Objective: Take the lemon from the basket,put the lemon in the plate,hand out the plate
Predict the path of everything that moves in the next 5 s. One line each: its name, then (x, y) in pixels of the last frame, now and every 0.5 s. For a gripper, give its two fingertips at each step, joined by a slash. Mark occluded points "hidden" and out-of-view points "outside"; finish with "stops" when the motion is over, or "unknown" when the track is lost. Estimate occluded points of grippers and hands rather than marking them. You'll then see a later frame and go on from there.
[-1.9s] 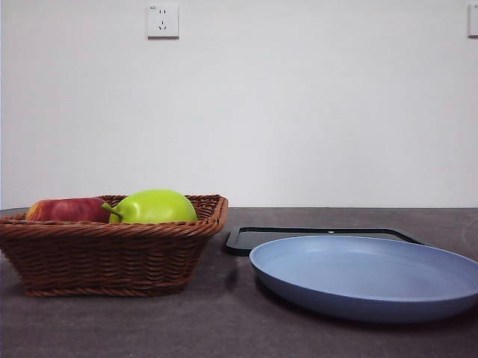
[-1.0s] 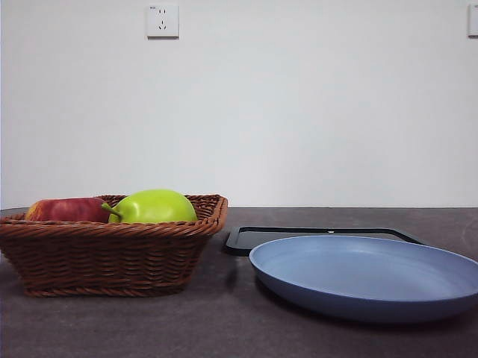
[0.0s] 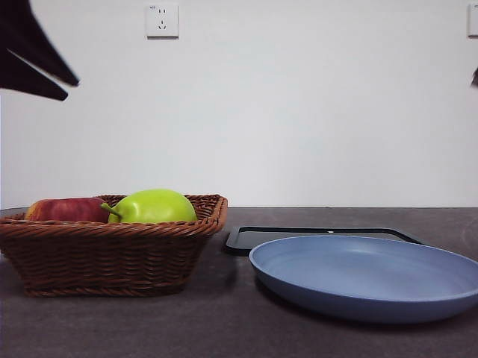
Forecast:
blue plate: (369, 279) (368, 279) (374, 260) (389, 222) (394, 217) (394, 217) (378, 204) (370, 197) (370, 199) (356, 202) (320, 211)
yellow lemon: hidden hidden hidden hidden hidden (128, 152) (256, 89) (329, 130) (351, 163) (341, 175) (314, 196)
left gripper: (78, 84)/(66, 98) (88, 72)/(61, 105) (100, 69)/(61, 111) (128, 107)/(83, 132) (159, 191)/(113, 197) (152, 194)/(109, 194) (292, 90)/(238, 106) (371, 135)/(305, 146) (387, 160)/(310, 170) (266, 34)/(226, 17) outside
right gripper: outside outside (459, 253)/(470, 267) (473, 207)/(477, 219) outside outside (465, 191)/(477, 203) (466, 191)/(477, 204) (468, 194)/(477, 206) (438, 195)/(451, 202) (380, 210)/(390, 212)

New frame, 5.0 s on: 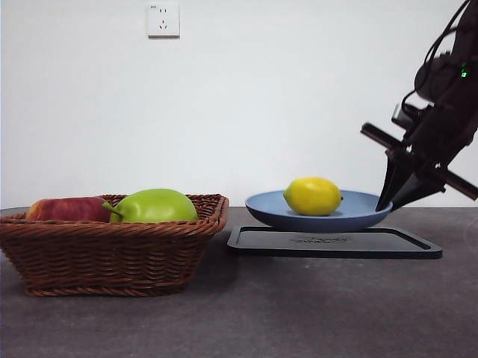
blue plate: (319, 211) (321, 226) stops
yellow lemon: (313, 197) (316, 212) stops
left gripper: outside outside outside (111, 34)/(106, 37) (48, 19)/(43, 24) outside outside outside outside outside outside
right gripper: (377, 210)/(388, 213) (372, 221)/(392, 231) (388, 149)/(417, 162) (399, 25)/(409, 30) outside outside outside outside outside outside outside

